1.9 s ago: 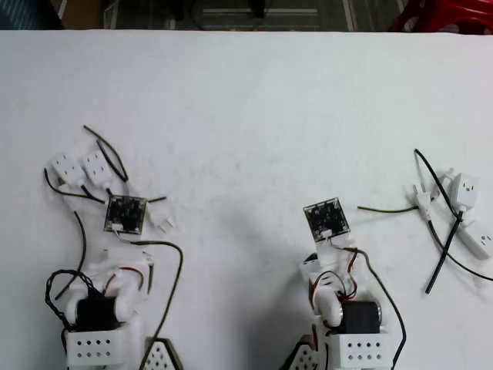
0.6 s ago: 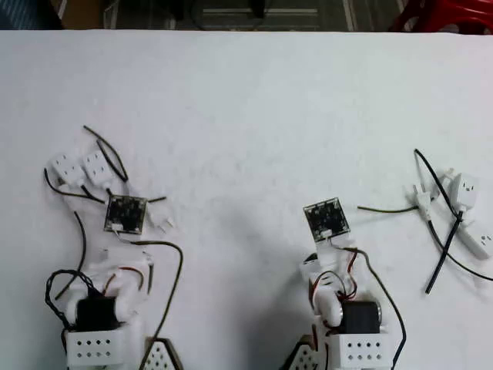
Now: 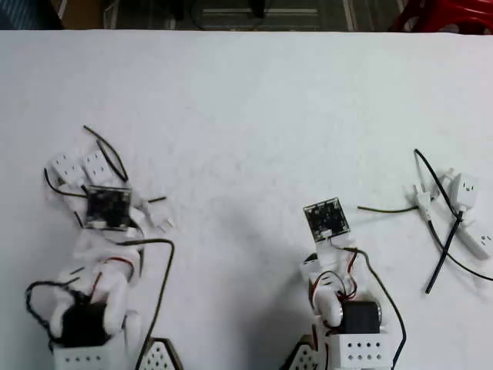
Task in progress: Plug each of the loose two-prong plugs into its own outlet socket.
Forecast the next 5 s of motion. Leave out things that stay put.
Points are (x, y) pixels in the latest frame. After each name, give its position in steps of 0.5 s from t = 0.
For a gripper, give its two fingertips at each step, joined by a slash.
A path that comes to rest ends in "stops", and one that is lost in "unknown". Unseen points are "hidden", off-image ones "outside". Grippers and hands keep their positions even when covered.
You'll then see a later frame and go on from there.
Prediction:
white socket block with cord: (68, 170) (68, 170) (68, 170) (68, 170) (69, 170) (72, 169) (63, 138) hidden hidden hidden (277, 183)
white two-prong plug with curved cord: (134, 197) (134, 197) (134, 197) (134, 197) (134, 197) (134, 197) (142, 188) (149, 180) stops
white two-prong plug with straight cord: (159, 217) (159, 217) (159, 217) (159, 217) (159, 217) (159, 217) (157, 212) (158, 207) (160, 207) stops
left gripper: (118, 224)/(110, 223) (96, 177)/(87, 177) (68, 165)/(56, 169) (60, 164)/(44, 171) (77, 161)/(55, 176) (85, 159)/(61, 174) (74, 132)/(53, 143) (129, 114)/(108, 114) (172, 124)/(149, 112) (177, 135)/(149, 119) (182, 146)/(148, 126)

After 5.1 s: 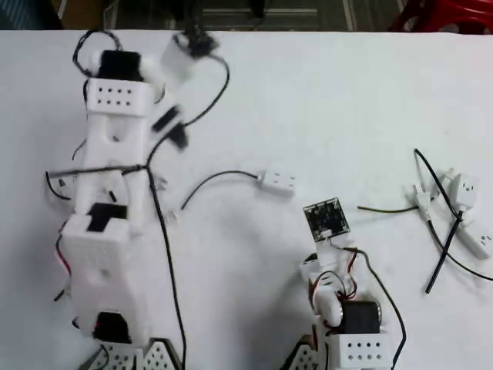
white two-prong plug with curved cord: (150, 179) (150, 179) (150, 179) (150, 179) (150, 179) (152, 178) hidden hidden (184, 207) (182, 223) (184, 226)
white two-prong plug with straight cord: (163, 207) (163, 207) (163, 207) (163, 207) (162, 208) (160, 212) (156, 214) (154, 214) hidden hidden (154, 214)
left gripper: (183, 148)/(148, 127) (178, 153)/(145, 144) (174, 158)/(142, 161) (169, 163)/(139, 177) (160, 178)/(136, 177) (163, 185)/(143, 178) (177, 180)/(160, 173) (186, 145)/(169, 141) (196, 209)/(178, 203) (195, 226)/(174, 220) (202, 233)/(174, 223)

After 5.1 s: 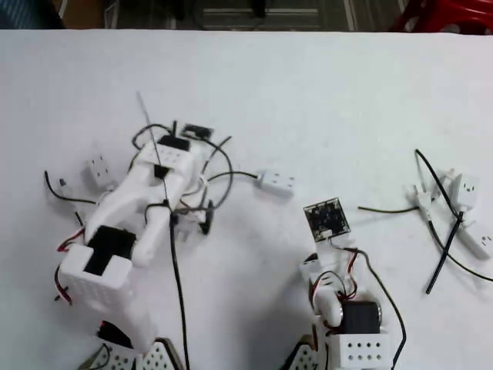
white two-prong plug with curved cord: (185, 227) hidden hidden hidden hidden (179, 152) (180, 146) (182, 148) (185, 154) (179, 157) (179, 156)
left gripper: (203, 234)/(174, 224) (197, 214)/(173, 205) (191, 193)/(171, 187) (185, 173)/(169, 169) (193, 162)/(177, 165) (196, 149)/(183, 157) (191, 138)/(184, 148) (190, 143)/(184, 151) (192, 151)/(186, 158) (183, 156)/(179, 161) (184, 154)/(179, 161)
right gripper: (310, 257)/(318, 255) (310, 257)/(318, 255) (310, 257)/(318, 255) (310, 257)/(318, 255) (310, 257)/(318, 255) (310, 257)/(318, 255) (310, 257)/(318, 255) (306, 246)/(314, 243) (285, 220)/(292, 216) (248, 198)/(255, 192) (211, 153)/(219, 147)

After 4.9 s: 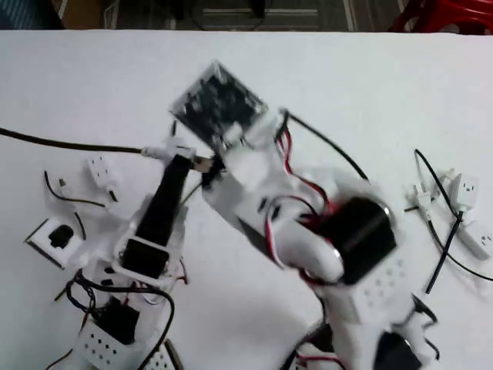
white two-prong plug with curved cord: (179, 157) (182, 153) (185, 154) (196, 155) (220, 181) (196, 187) (171, 193) hidden hidden hidden hidden
left gripper: (183, 156)/(179, 162) (186, 150)/(181, 156) (188, 150)/(183, 156) (200, 146)/(196, 155) (233, 166)/(226, 176) (211, 166)/(198, 176) (188, 166)/(169, 177) (179, 166)/(160, 177) (172, 168)/(155, 178) (151, 166)/(134, 175) (122, 159)/(106, 168)
right gripper: (210, 164)/(217, 158) (216, 107)/(224, 102) (242, 86)/(251, 81) (387, 156)/(397, 157) (377, 214)/(386, 214) (337, 209)/(347, 207) (297, 205)/(308, 200) (274, 193)/(289, 184) (269, 191)/(286, 176) (248, 193)/(266, 177) (213, 193)/(233, 180)

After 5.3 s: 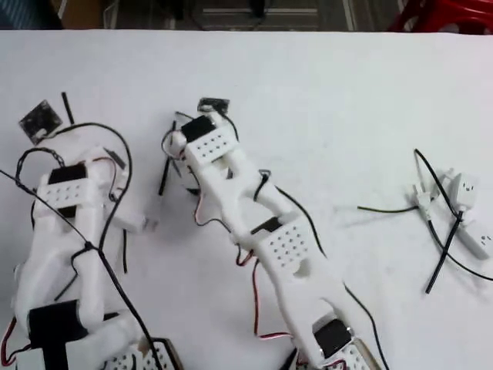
white socket block with cord: hidden (205, 189) (205, 189) hidden hidden hidden hidden (205, 189) (204, 187) (204, 185) (207, 149)
left gripper: (107, 156)/(91, 164) (110, 154)/(94, 162) (167, 168)/(151, 172) (198, 185)/(181, 183) (200, 188)/(184, 185) (206, 187)/(189, 183) (207, 192)/(190, 188) (208, 195)/(191, 191) (210, 193)/(192, 188) (211, 190)/(193, 186) (214, 155)/(196, 151)
right gripper: (194, 193)/(215, 181) (200, 175)/(227, 165) (287, 152)/(315, 147) (336, 193)/(364, 188) (336, 216)/(364, 209) (335, 217)/(364, 210) (335, 219)/(363, 212) stops

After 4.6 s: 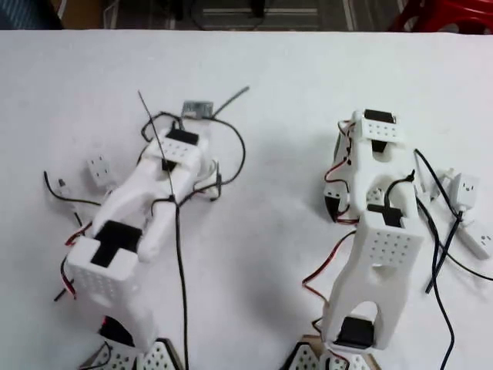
white socket block with cord: (203, 184) (209, 137) (210, 112) (210, 112) (210, 112) (210, 112) (210, 112) hidden hidden hidden (210, 112)
white socket block with cord: (101, 173) (101, 173) (101, 173) (101, 173) (101, 172) (101, 170) (101, 168) (149, 182) (197, 196) (245, 210) (245, 210)
white socket block with cord: (127, 217) hidden hidden hidden (127, 218) (127, 219) (127, 220) hidden hidden hidden (108, 240)
left gripper: (211, 190)/(193, 185) (215, 142)/(197, 138) (218, 116)/(188, 112) (188, 107)/(146, 114) (116, 123)/(78, 138) (121, 138)/(85, 151) (125, 153)/(92, 164) (170, 166)/(139, 170) (215, 178)/(186, 175) (260, 190)/(233, 181) (157, 150)/(116, 151)

